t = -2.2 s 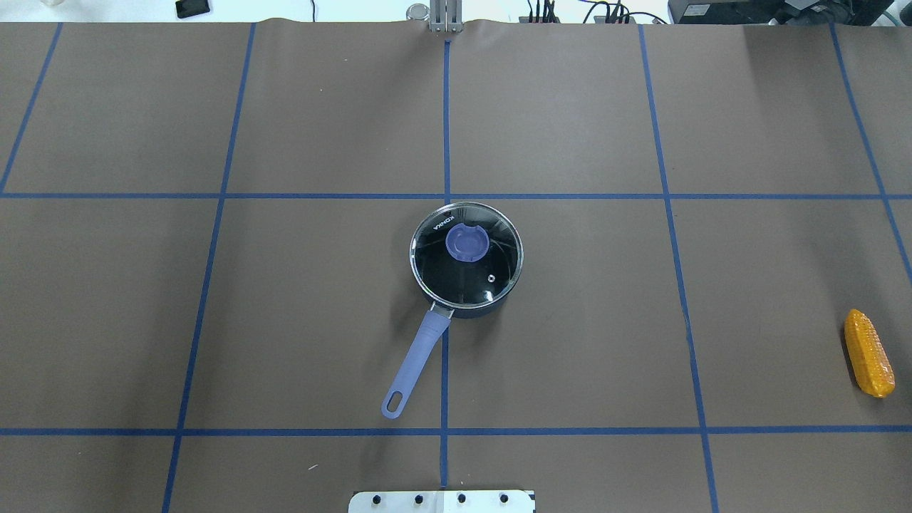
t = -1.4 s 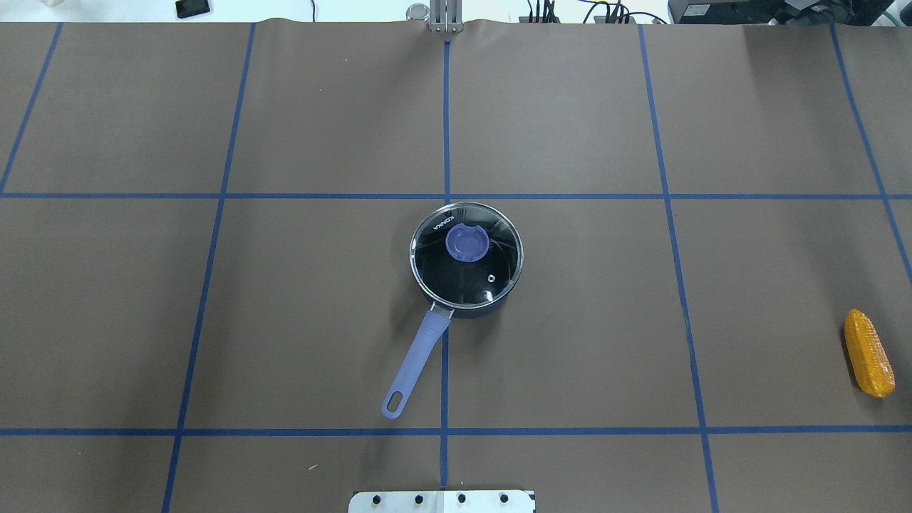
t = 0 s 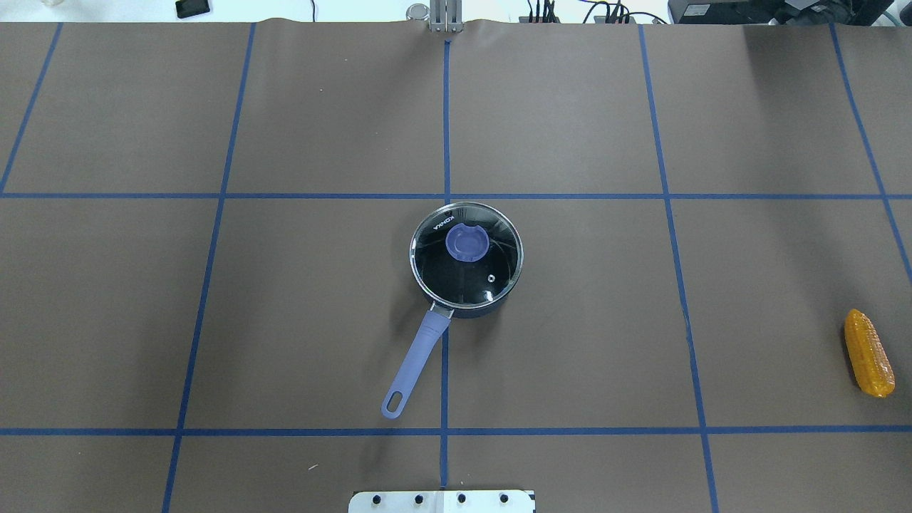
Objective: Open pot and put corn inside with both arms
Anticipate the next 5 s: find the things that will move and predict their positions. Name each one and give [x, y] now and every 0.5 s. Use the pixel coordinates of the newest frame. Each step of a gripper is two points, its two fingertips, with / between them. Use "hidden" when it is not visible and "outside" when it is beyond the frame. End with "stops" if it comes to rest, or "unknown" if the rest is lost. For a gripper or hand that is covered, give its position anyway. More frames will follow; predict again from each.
glass lid with blue knob: [466, 254] [466, 254] [466, 254] [466, 254] [466, 254] [466, 254] [463, 255] [458, 259] [452, 262] [332, 251] [193, 237]
robot's left gripper: outside outside [183, 141]/[246, 148] [360, 196]/[423, 196] [436, 227]/[498, 224] [438, 241]/[498, 240] [439, 242]/[495, 241] [446, 243]/[488, 242] [436, 243]/[480, 243] [312, 234]/[358, 243] [156, 215]/[196, 233]

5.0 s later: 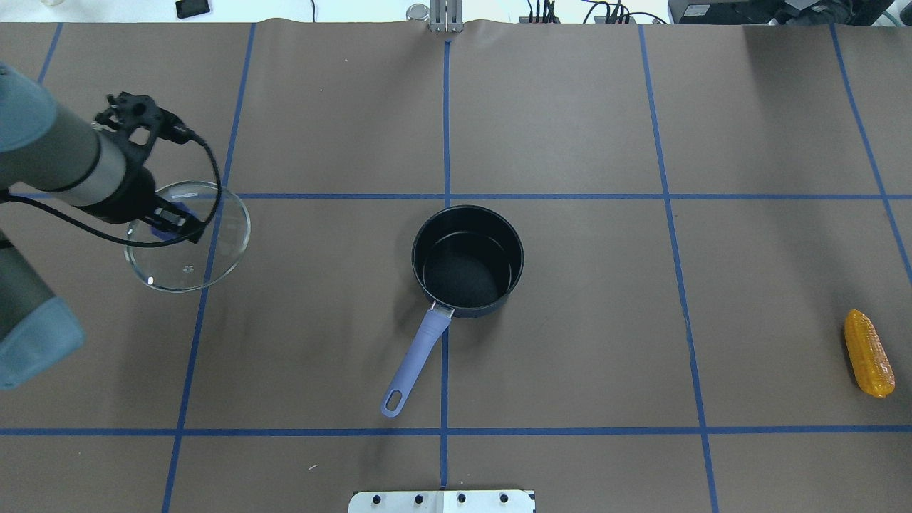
glass lid with blue knob: [187, 237] [77, 270] [53, 305] [50, 312] stops
robot's left gripper: [150, 215]/[190, 234] [28, 249]/[61, 273] [5, 292]/[30, 315] [2, 297]/[27, 320] outside/[25, 312] outside outside outside outside stops
robot's right gripper: outside outside outside outside outside [901, 152]/outside [864, 214]/outside [884, 288]/outside [868, 318]/outside [831, 338]/[882, 335] [841, 346]/[863, 344]

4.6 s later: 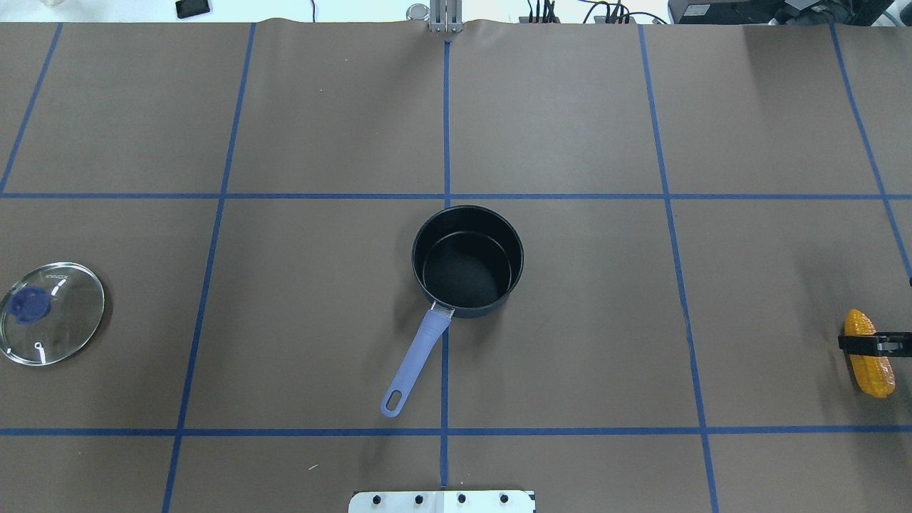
yellow corn cob: [869, 353] [853, 342] [825, 323] [701, 260] [579, 254] [470, 249] [459, 258] [450, 265] stops
robot's right gripper: [832, 342]/[879, 339] [838, 345]/[860, 343] [794, 316]/[816, 314] [662, 235]/[685, 235] [511, 215]/[537, 219] [454, 239]/[479, 244] [442, 239]/[484, 246] [488, 193]/[543, 200] [624, 146]/[679, 141] [792, 137]/[844, 127] outside

